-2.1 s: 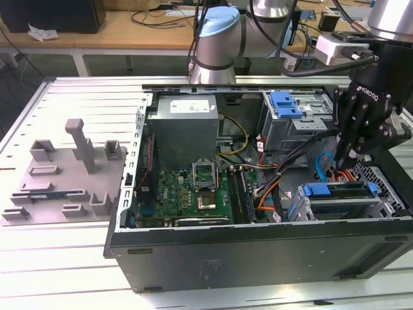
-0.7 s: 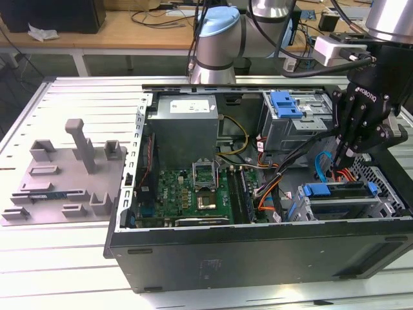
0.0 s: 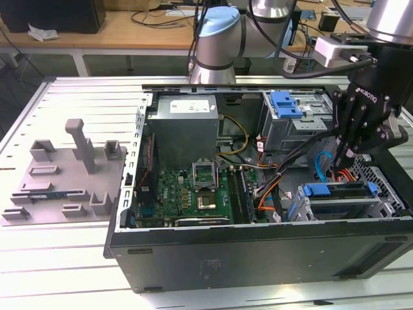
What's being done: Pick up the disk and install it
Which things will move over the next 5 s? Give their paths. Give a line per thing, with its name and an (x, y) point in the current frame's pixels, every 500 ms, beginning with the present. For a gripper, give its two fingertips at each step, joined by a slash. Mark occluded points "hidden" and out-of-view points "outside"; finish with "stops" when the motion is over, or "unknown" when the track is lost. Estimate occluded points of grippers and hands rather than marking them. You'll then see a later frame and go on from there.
gripper: (341, 163)/(343, 165) (341, 164)/(343, 167) (342, 165)/(344, 168) (343, 165)/(345, 168) (344, 165)/(346, 168) (345, 166)/(347, 169) (346, 167)/(349, 170) (348, 168)/(350, 171) (349, 170)/(351, 173) stops

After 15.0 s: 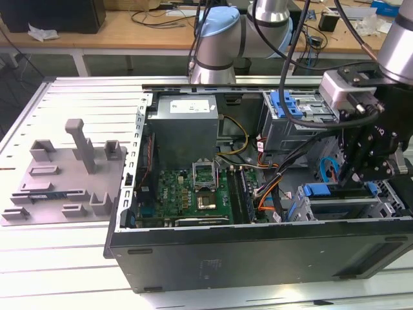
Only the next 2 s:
gripper: (345, 179)/(349, 186) (348, 172)/(353, 179) (351, 166)/(356, 173) (351, 162)/(356, 169) (348, 163)/(353, 169)

